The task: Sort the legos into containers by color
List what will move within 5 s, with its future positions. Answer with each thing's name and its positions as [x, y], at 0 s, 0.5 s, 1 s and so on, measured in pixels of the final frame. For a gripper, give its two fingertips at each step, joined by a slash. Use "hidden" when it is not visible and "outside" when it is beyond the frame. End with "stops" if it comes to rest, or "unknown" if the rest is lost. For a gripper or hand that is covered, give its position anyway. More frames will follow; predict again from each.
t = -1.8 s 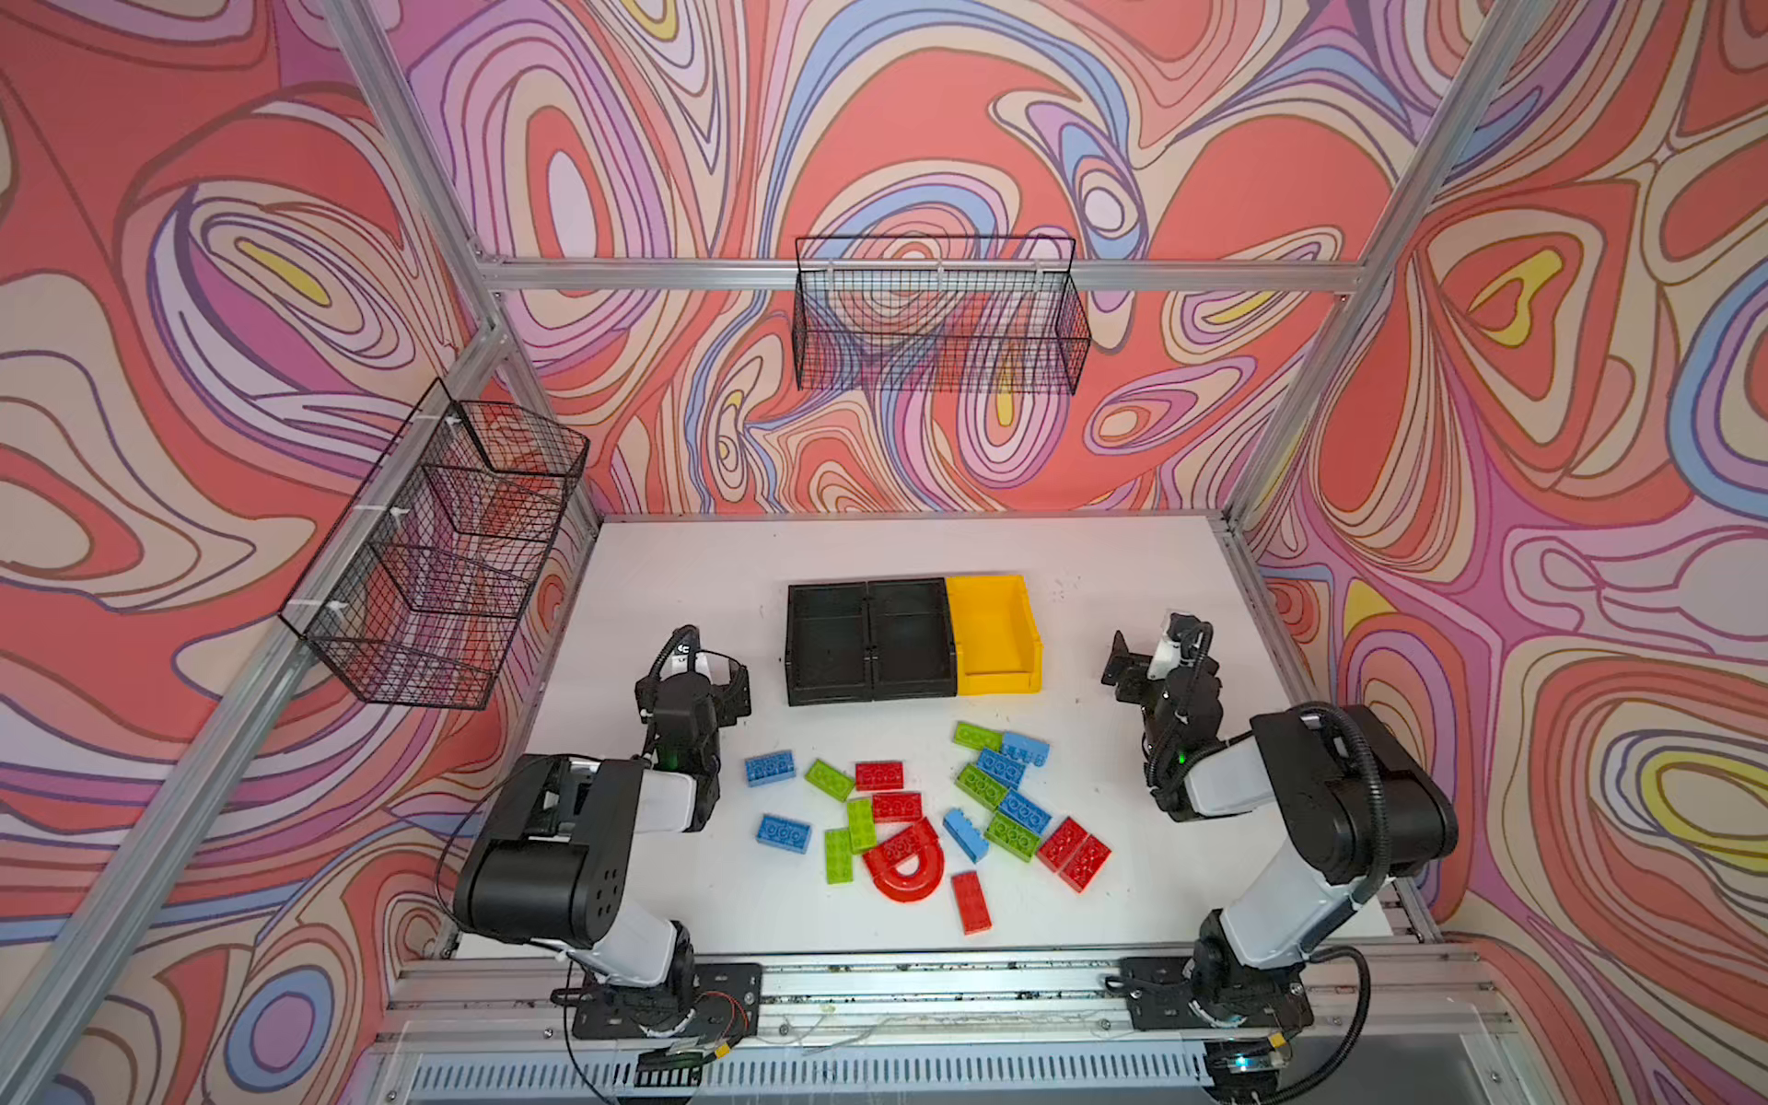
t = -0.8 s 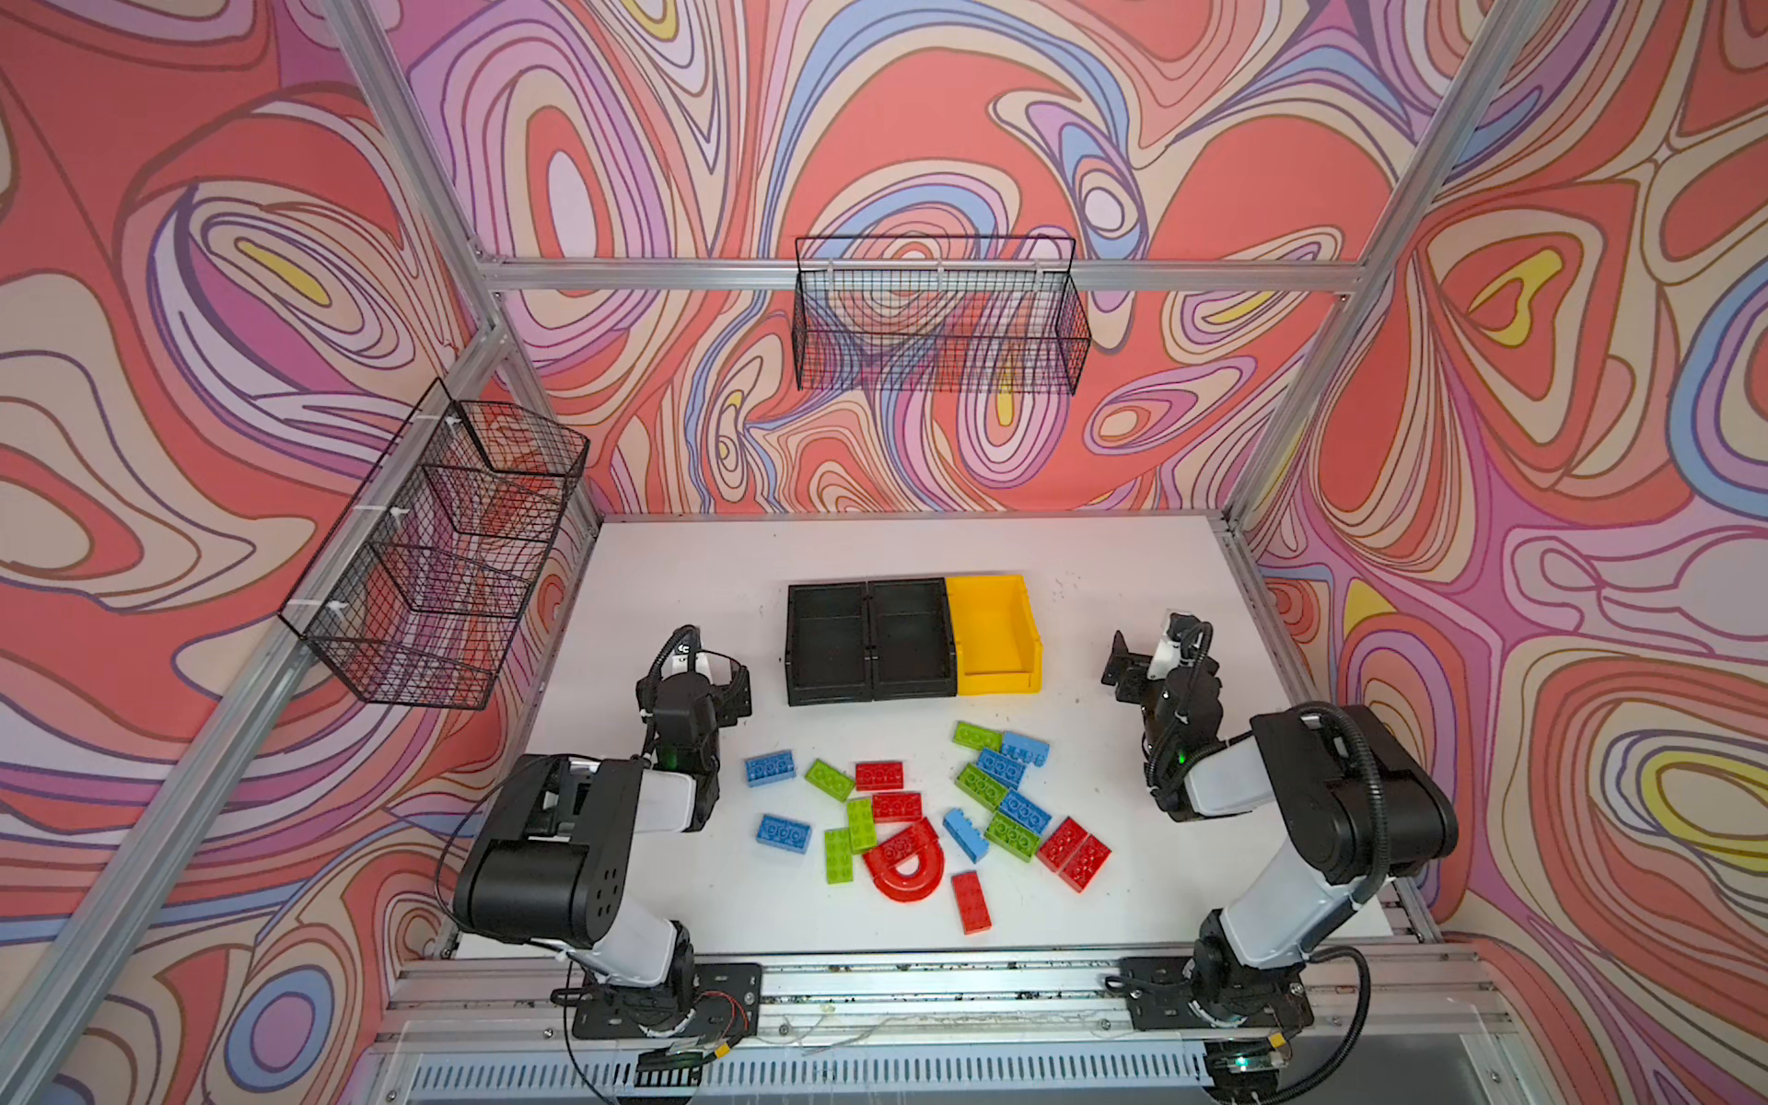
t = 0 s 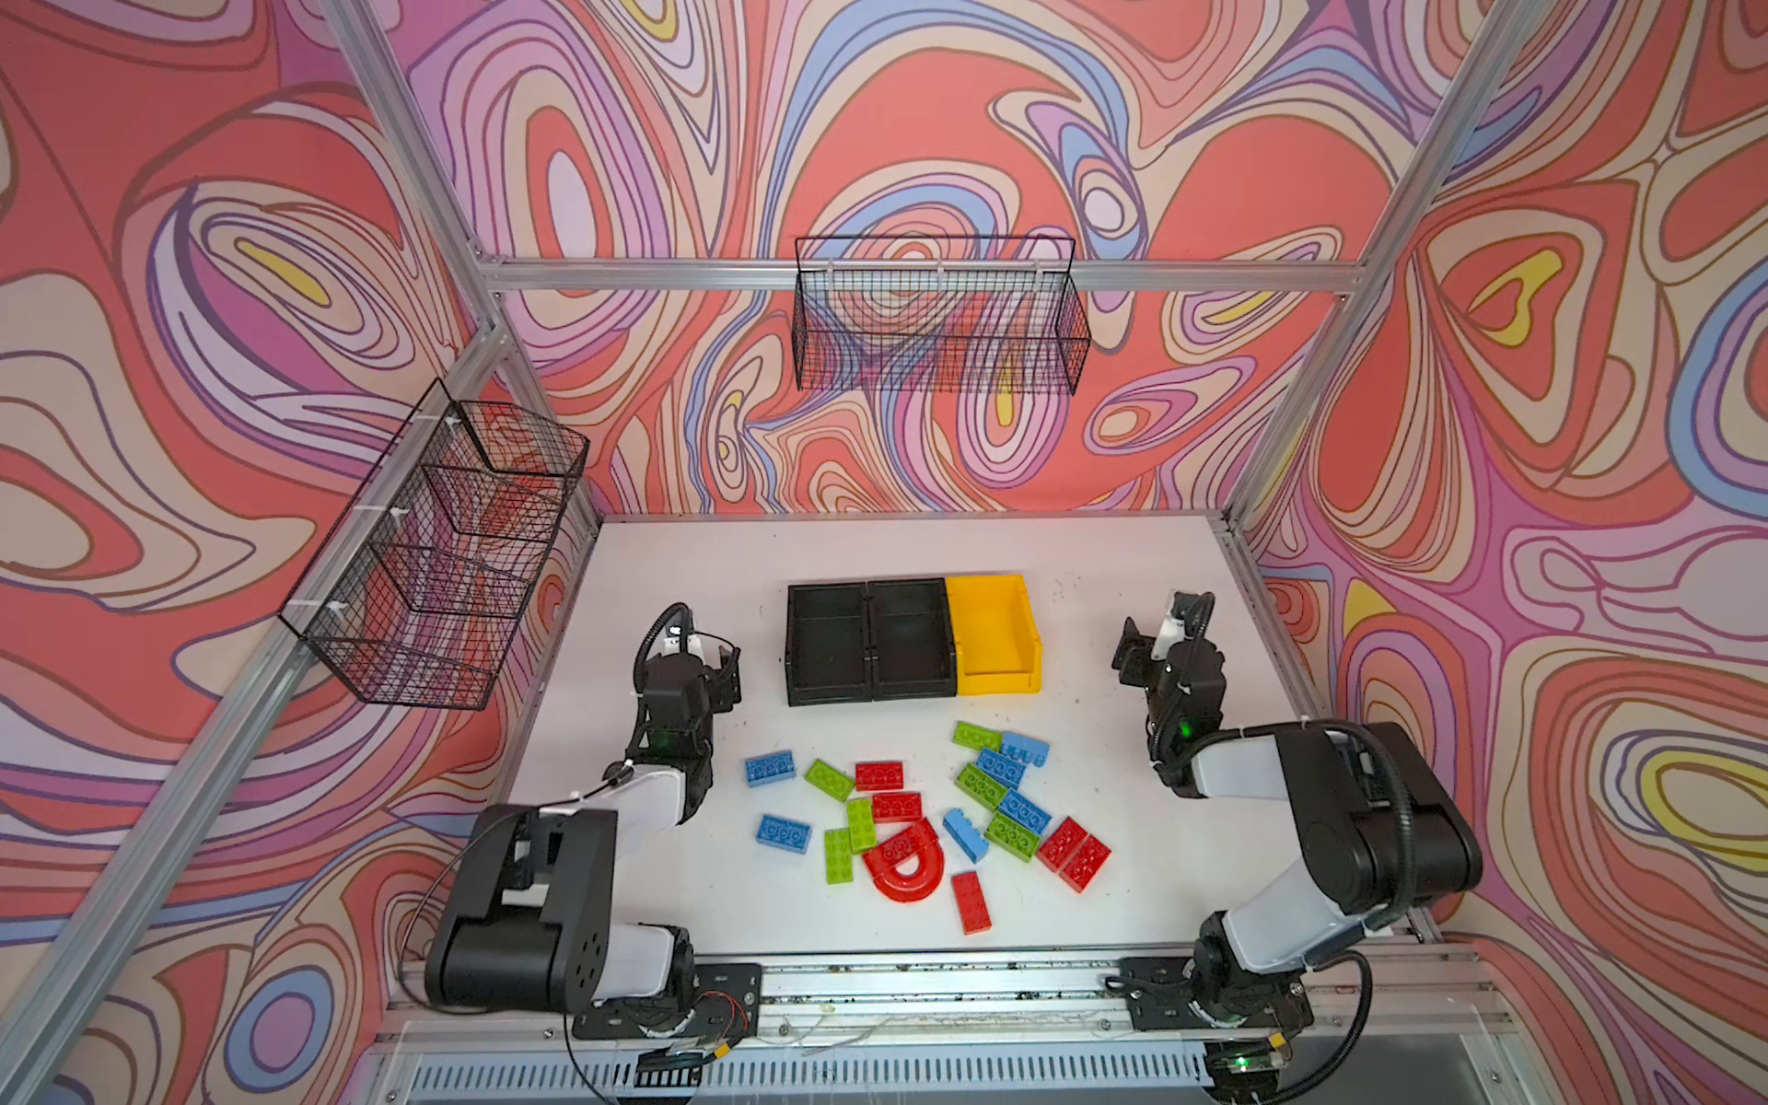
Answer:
red lego brick: [1086, 862] [1086, 862] [1086, 862] [1086, 862] [1086, 862] [1086, 862] [1086, 862] [1086, 862] [1087, 862] [1093, 845] [1091, 773]
robot's left gripper: [665, 655]/[721, 649] [679, 570]/[736, 564] [712, 607]/[763, 600] stops
robot's right gripper: [1127, 621]/[1177, 629] [1153, 626]/[1194, 646] [1128, 761]/[1168, 782] [1094, 828]/[1135, 847] [1085, 847]/[1125, 867] [1075, 846]/[1112, 867] [1081, 847]/[1116, 869] [1085, 852]/[1117, 874] [1083, 849]/[1101, 862] [1101, 842]/[1116, 855] [1085, 743]/[1096, 751]

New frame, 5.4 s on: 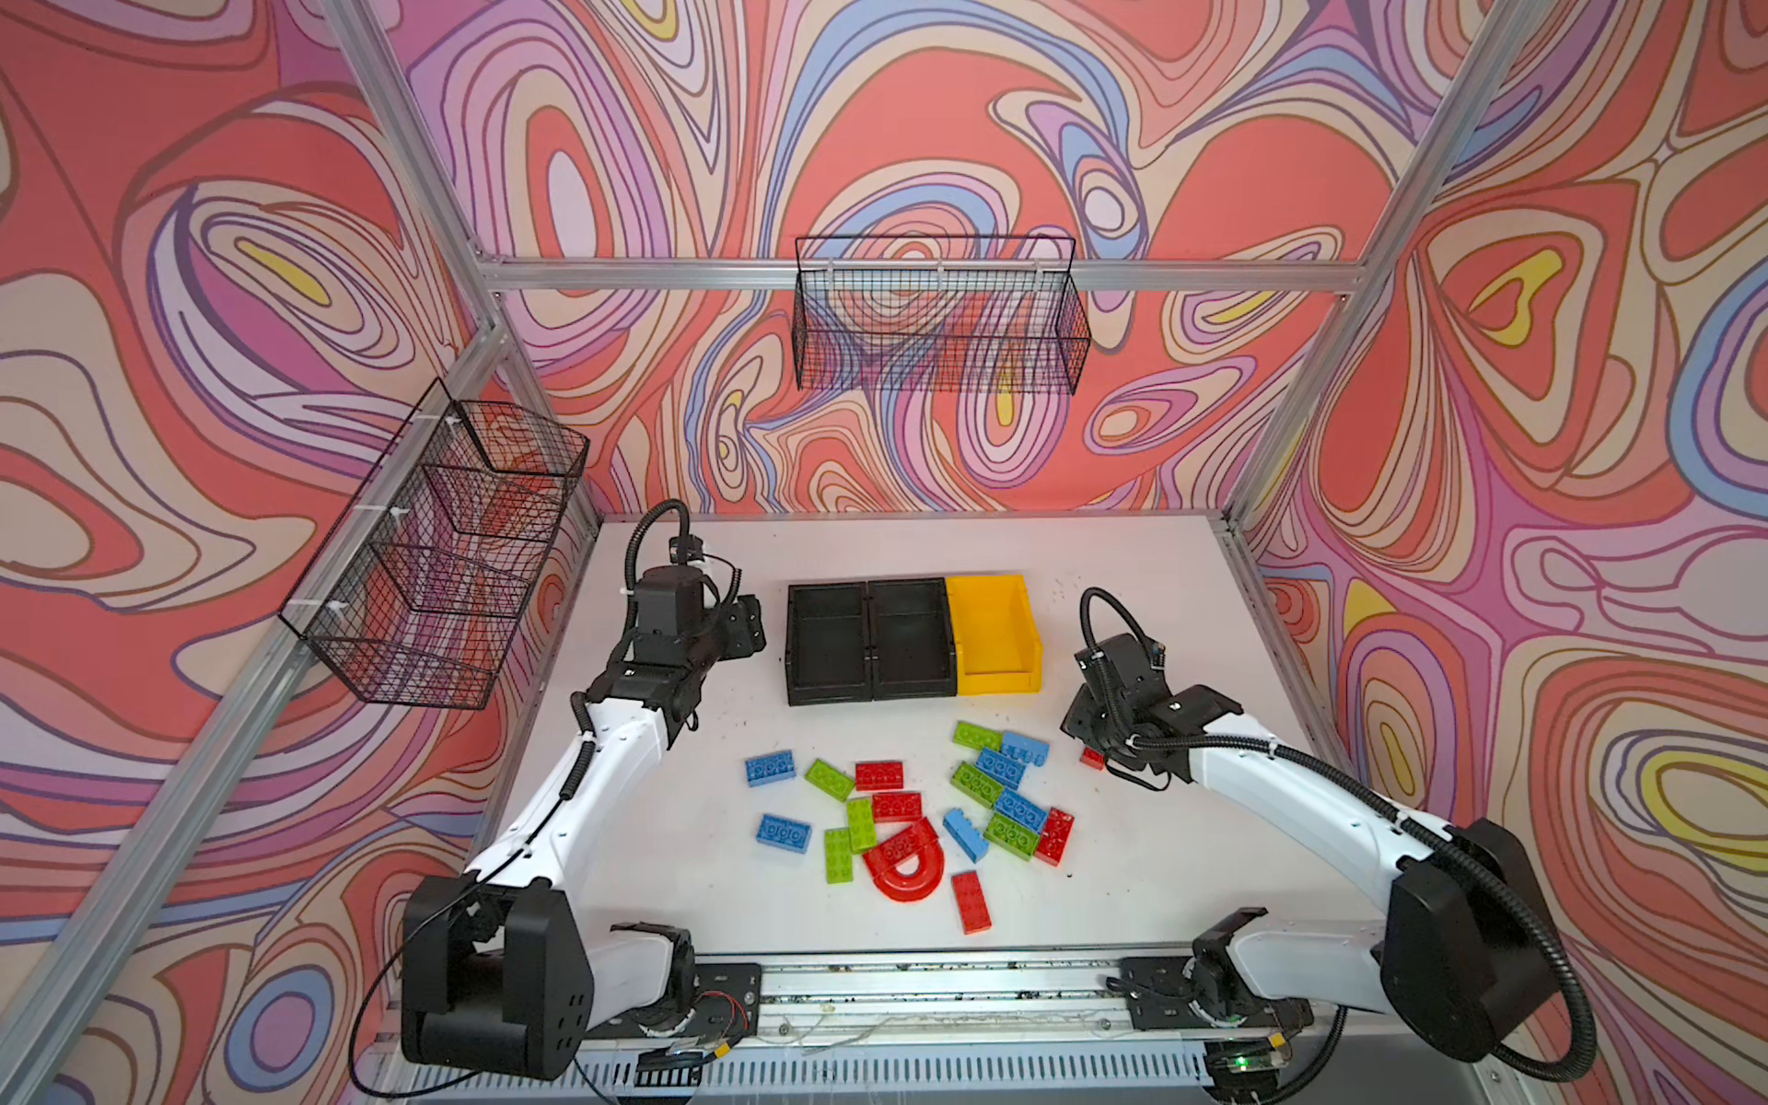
red lego brick: [1100, 749] hidden hidden hidden [1003, 606] [965, 607] [963, 604] [974, 601] [975, 606] [977, 642] [979, 655]
robot's left gripper: [708, 612]/[758, 605] [709, 614]/[759, 607] [702, 656]/[749, 643] [698, 664]/[743, 649] [705, 731]/[751, 709] [720, 758]/[770, 731] [771, 675]/[823, 665] [879, 628]/[927, 624] [921, 604]/[966, 601] [930, 606]/[974, 602] [900, 597]/[945, 593]
robot's right gripper: [1072, 715]/[1107, 734] [1087, 748]/[1124, 764] [1082, 732]/[1098, 738] [1068, 661]/[1079, 665] [989, 620]/[999, 621] [960, 609]/[985, 612] [955, 613]/[979, 613] [968, 608]/[993, 610] [967, 615]/[991, 618] [972, 611]/[997, 613] [984, 606]/[1008, 609]

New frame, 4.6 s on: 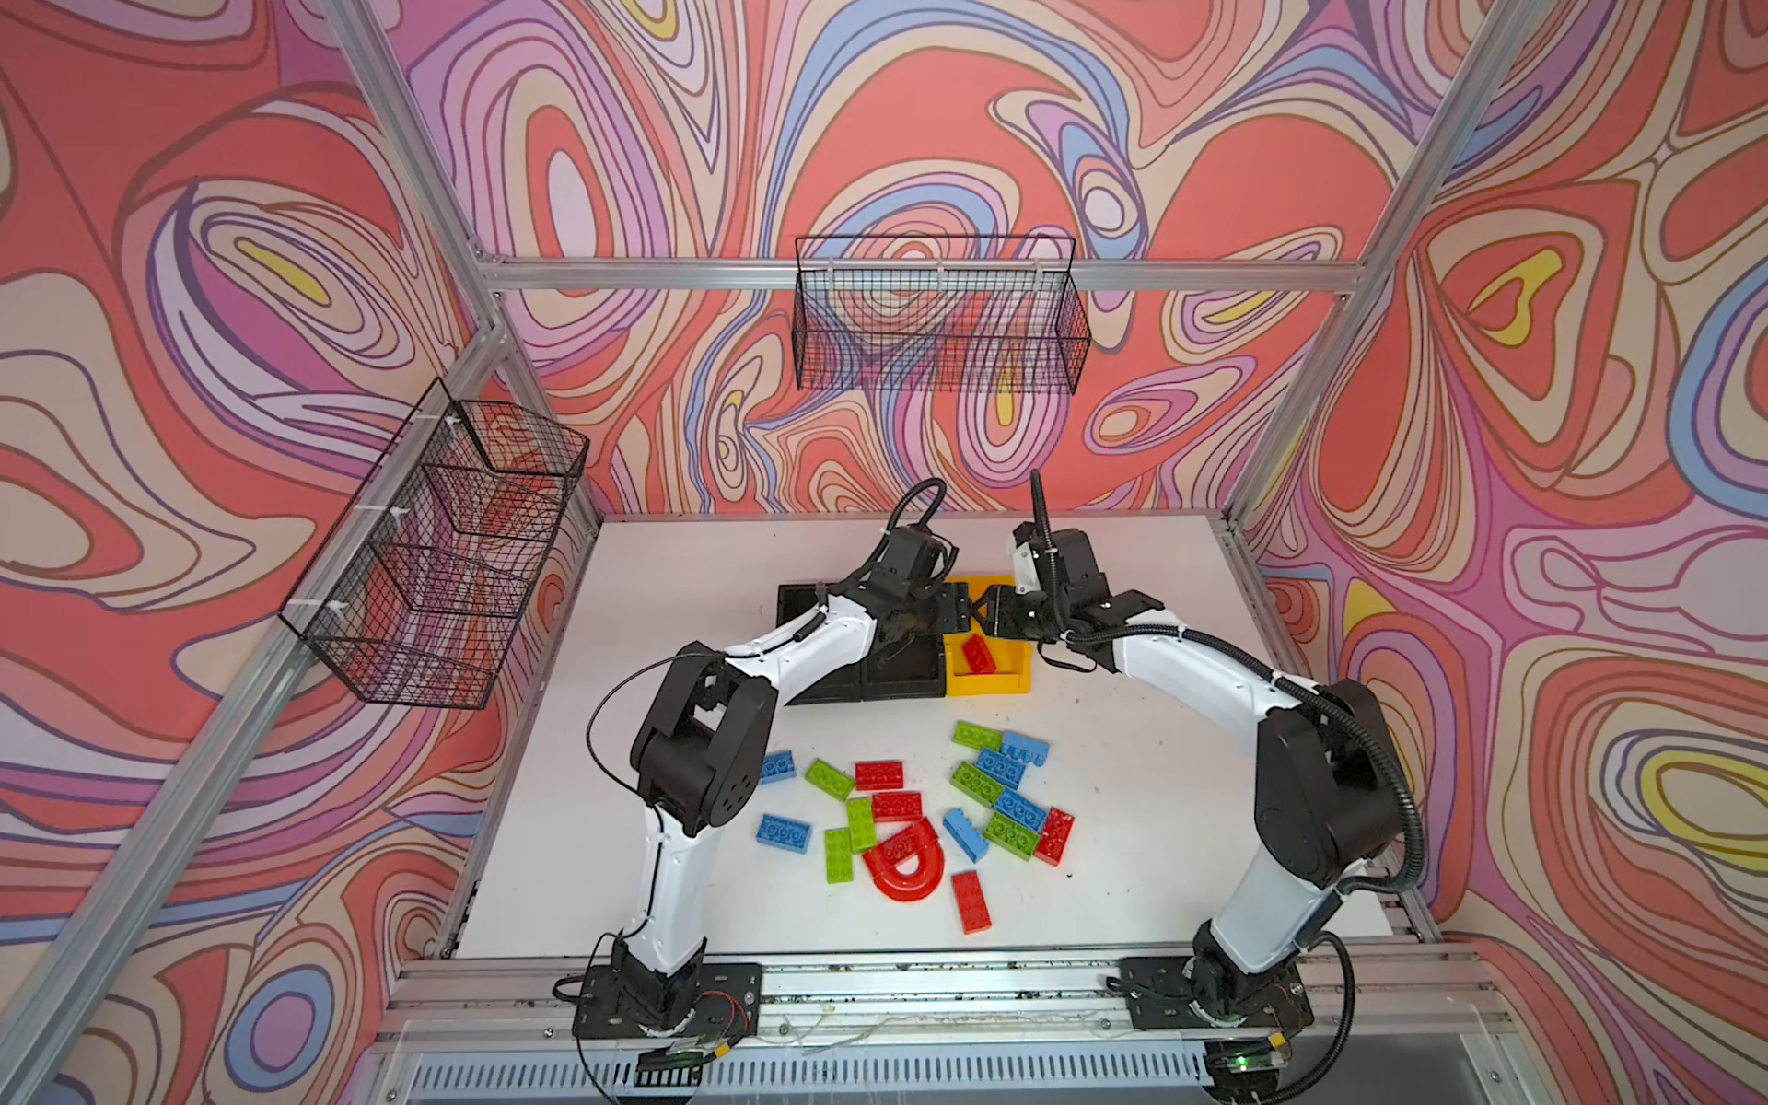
blue lego brick: [771, 765] [771, 765] hidden hidden hidden hidden hidden hidden [815, 646] stops
robot's left gripper: [930, 612]/[974, 608] [850, 578]/[899, 573] [754, 663]/[804, 709] [752, 729]/[781, 786] [757, 732]/[777, 773] [763, 743]/[775, 765] [771, 687]/[785, 704] [809, 600]/[830, 606] [800, 629]/[824, 632] [779, 611]/[821, 616] [722, 600]/[773, 603]
robot's right gripper: [972, 610]/[996, 612] [995, 601]/[1019, 603] [1001, 616]/[1029, 620] [1047, 628]/[1081, 635] [1061, 636]/[1091, 644] [1061, 639]/[1090, 648] [1056, 641]/[1084, 650] [1053, 631]/[1079, 640] [1060, 628]/[1086, 638] [1061, 659]/[1091, 667] [1029, 726]/[1066, 727]

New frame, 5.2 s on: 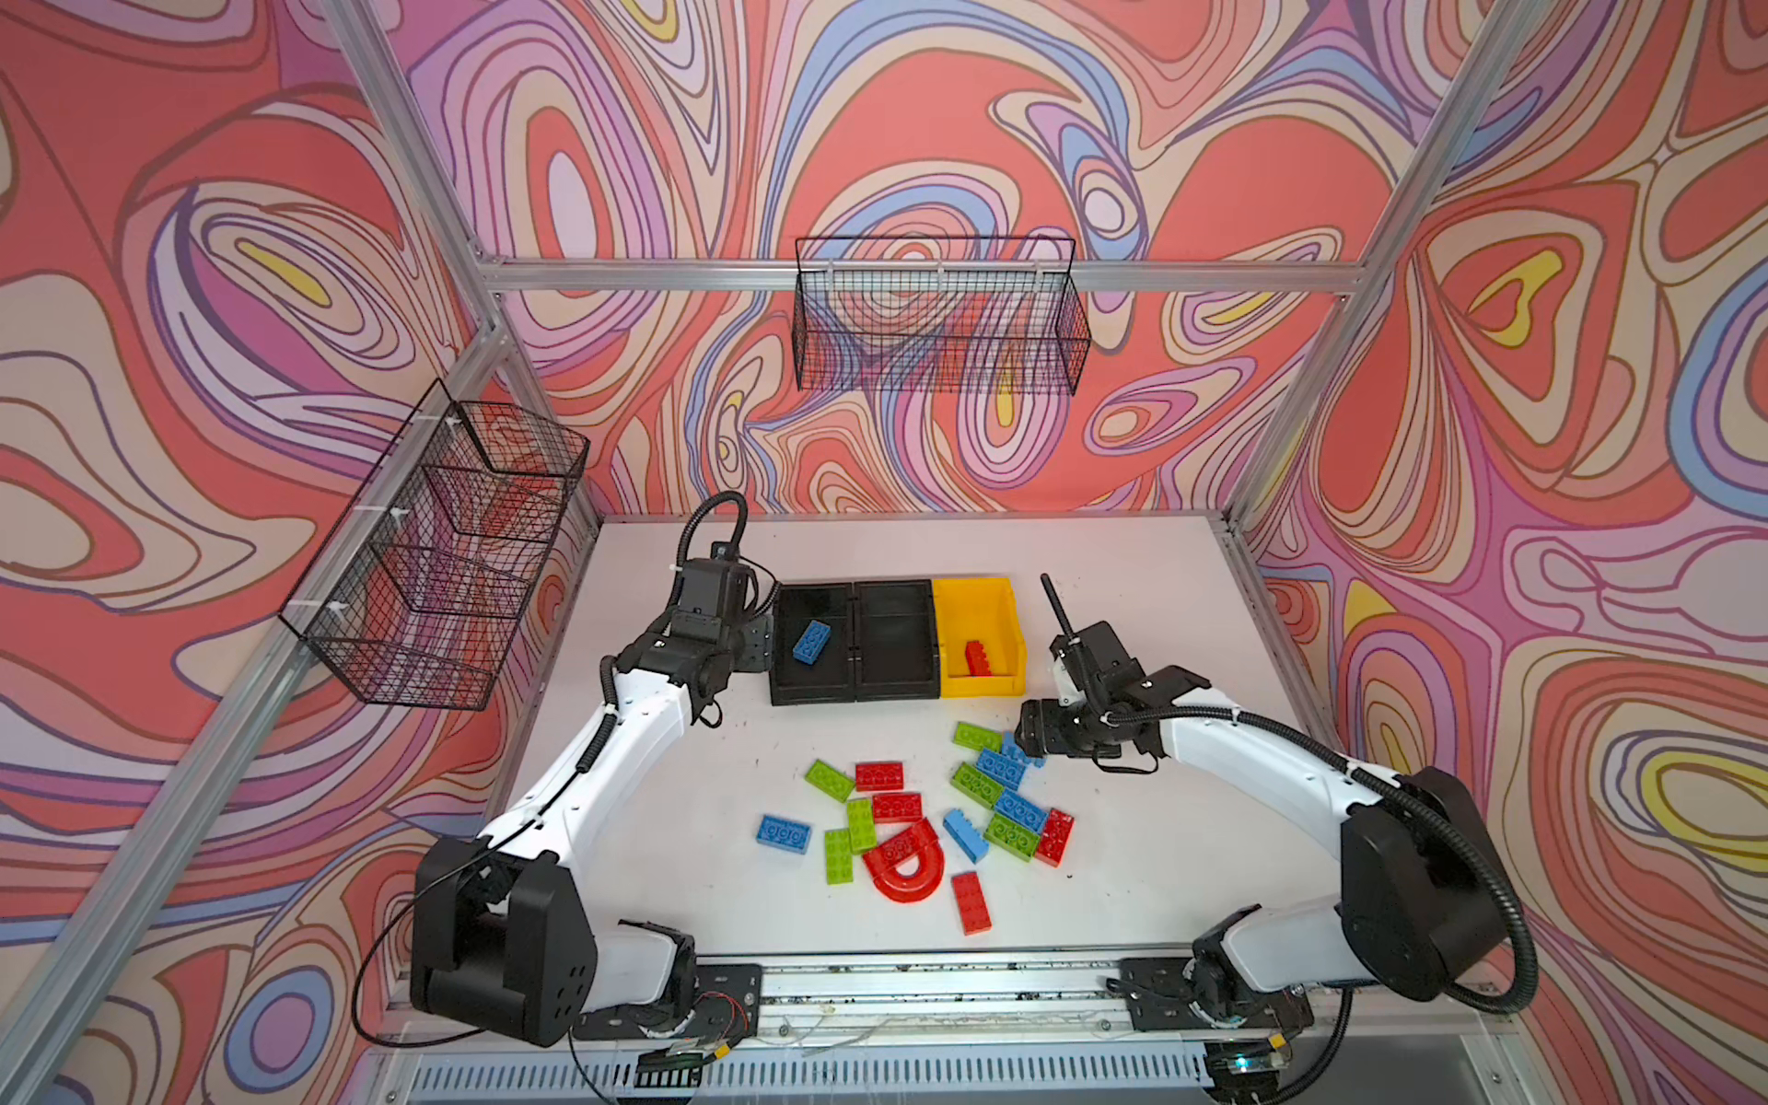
blue lego brick: [1025, 746] [1025, 746] [1025, 746] hidden hidden [809, 597] [807, 609] [804, 625] [801, 641] stops
robot's left gripper: [709, 629]/[760, 631] [725, 630]/[774, 633] [727, 630]/[776, 633] [728, 631]/[776, 633] [731, 631]/[778, 632] [722, 628]/[771, 627] [690, 675]/[747, 673] [758, 719]/[798, 762] [766, 801]/[775, 869] [781, 803]/[781, 868] [792, 810]/[792, 835]
robot's right gripper: [1017, 738]/[1066, 739] [996, 737]/[1050, 750] [1001, 738]/[1047, 752] [1006, 720]/[1048, 730] [906, 637]/[945, 644] [805, 587]/[836, 595] [794, 583]/[836, 589] [940, 540]/[983, 549] [983, 608]/[1032, 616] [1002, 600]/[1050, 608] [1015, 611]/[1061, 620]

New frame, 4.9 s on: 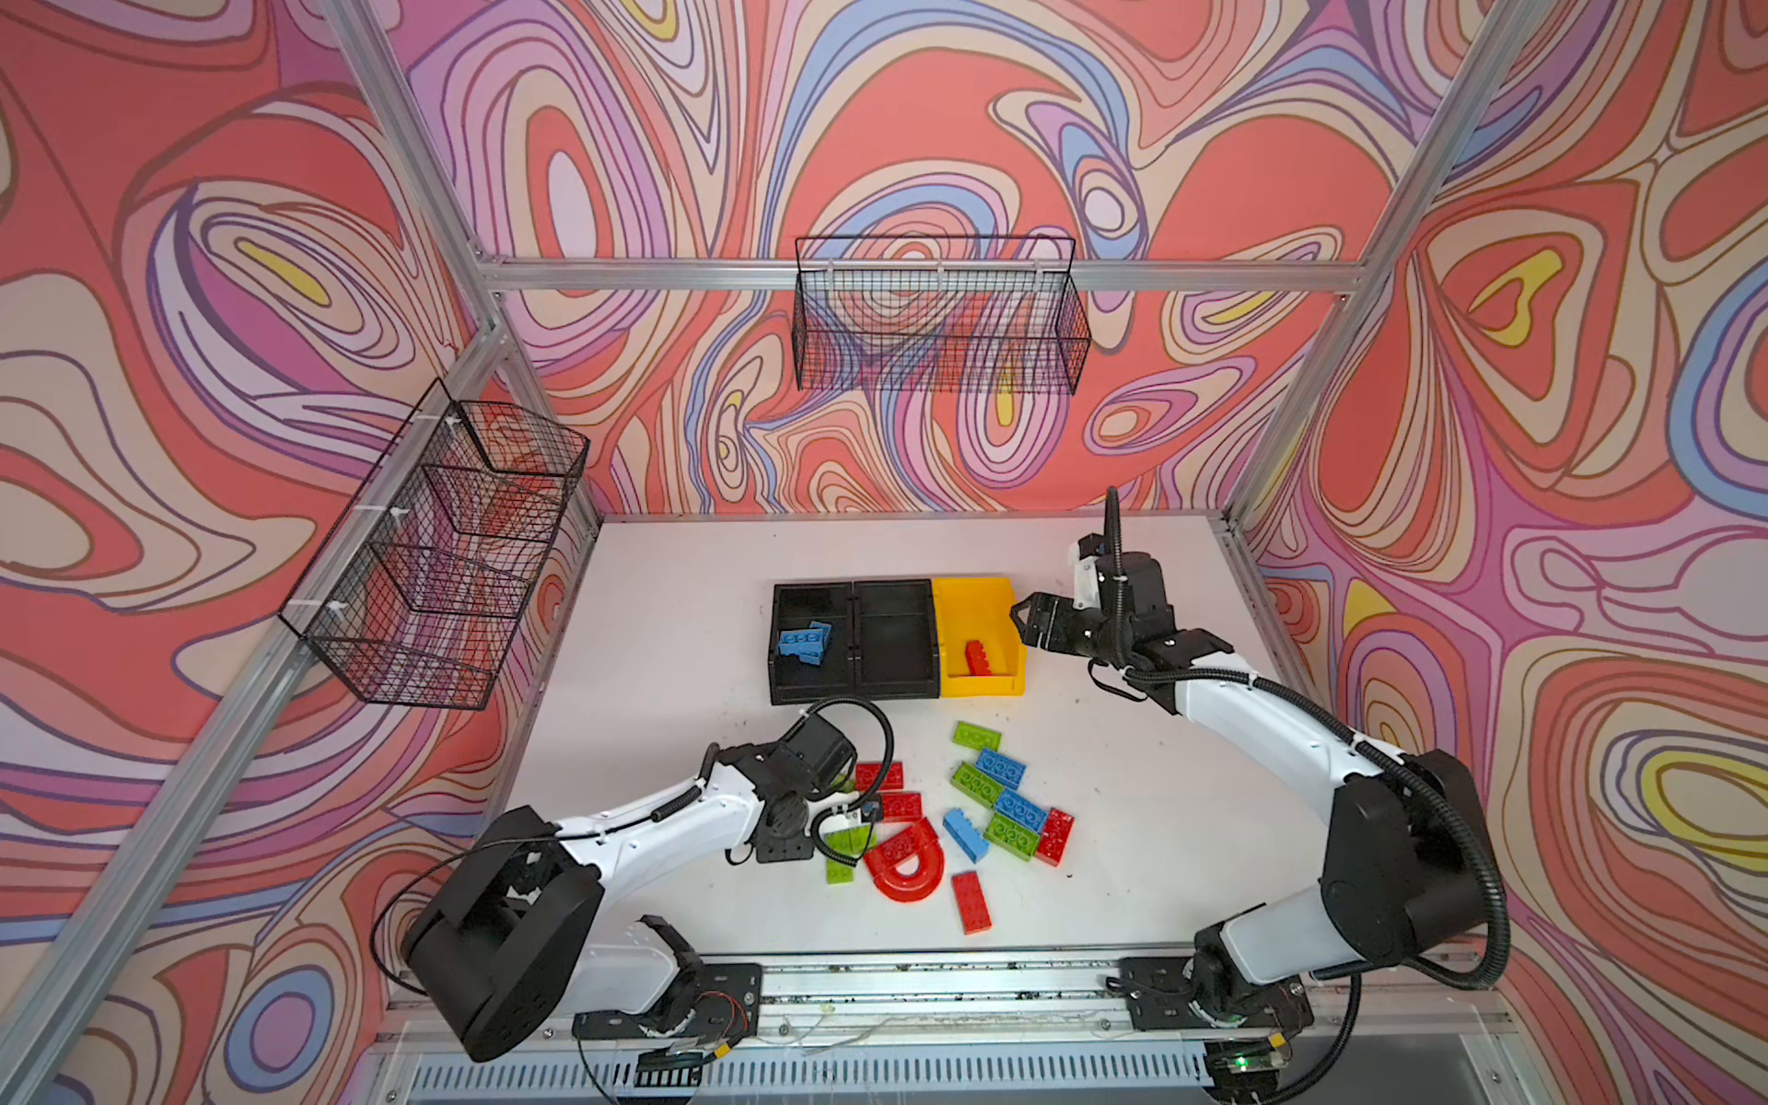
red lego brick: [879, 776] [879, 776] [879, 776] [879, 776] [879, 776] hidden hidden hidden hidden hidden [964, 608]
robot's left gripper: [791, 809]/[792, 838] [789, 782]/[797, 805] [799, 631]/[819, 639] [785, 617]/[831, 627] [714, 594]/[767, 598] [709, 613]/[761, 615] [713, 612]/[765, 613] [713, 612]/[765, 613] [707, 637]/[760, 643] [792, 701]/[827, 742] [813, 751]/[833, 801]
robot's right gripper: [1013, 611]/[1058, 619] [1015, 643]/[1060, 645] [962, 702]/[1005, 685] [953, 737]/[994, 713] [899, 782]/[928, 745] [866, 790]/[889, 748] [867, 787]/[881, 759] [870, 779]/[879, 763] [925, 683]/[940, 672] [966, 626]/[982, 623] [959, 614]/[991, 610]

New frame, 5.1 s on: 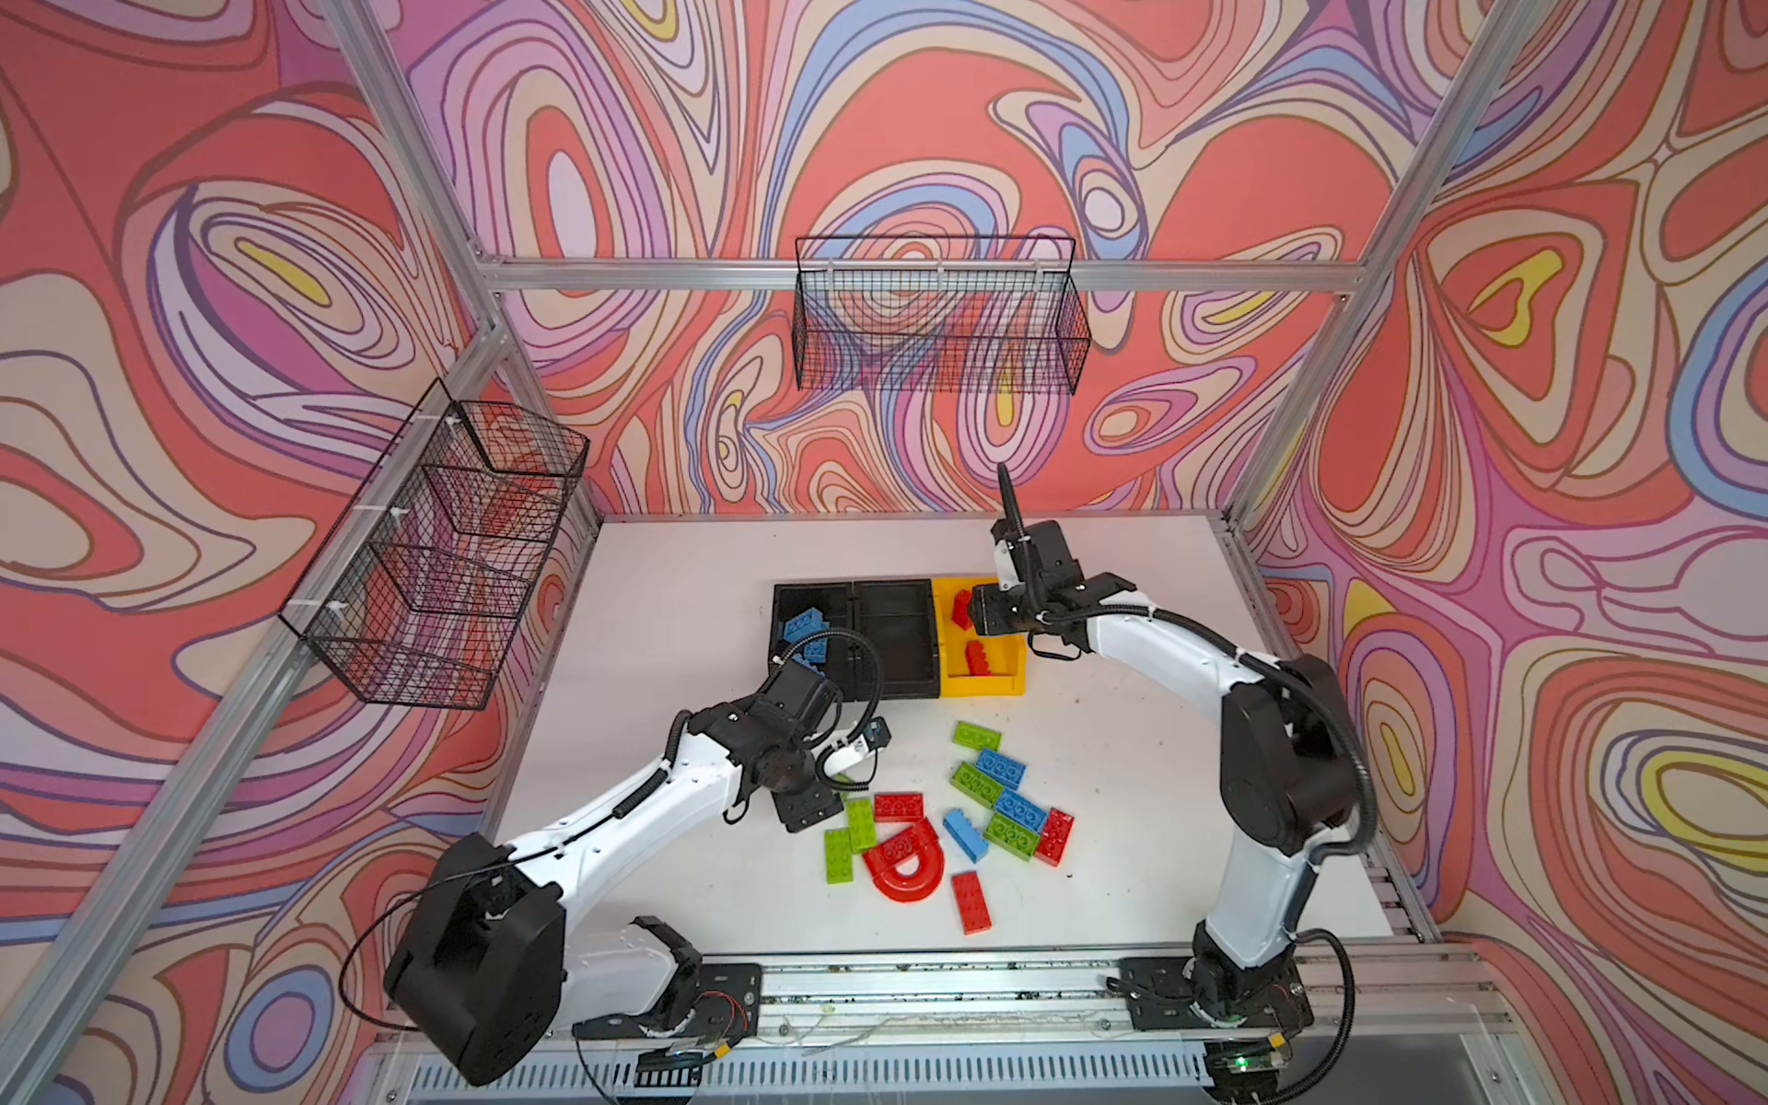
robot's left gripper: [812, 757]/[830, 808] [815, 750]/[824, 803] [826, 751]/[830, 798] [831, 765]/[833, 788] [837, 754]/[839, 774] [891, 620]/[901, 638] [885, 599]/[910, 627] [816, 573]/[851, 596] [764, 614]/[805, 629] stops
robot's right gripper: [969, 609]/[1002, 605] [1034, 599]/[1069, 600] [1042, 610]/[1075, 612] [1049, 610]/[1080, 612] [1051, 611]/[1082, 614] [1055, 606]/[1086, 609] [1045, 637]/[1079, 637] [975, 727]/[1015, 709] [949, 738]/[1009, 736] [950, 731]/[999, 739] [957, 723]/[998, 730]

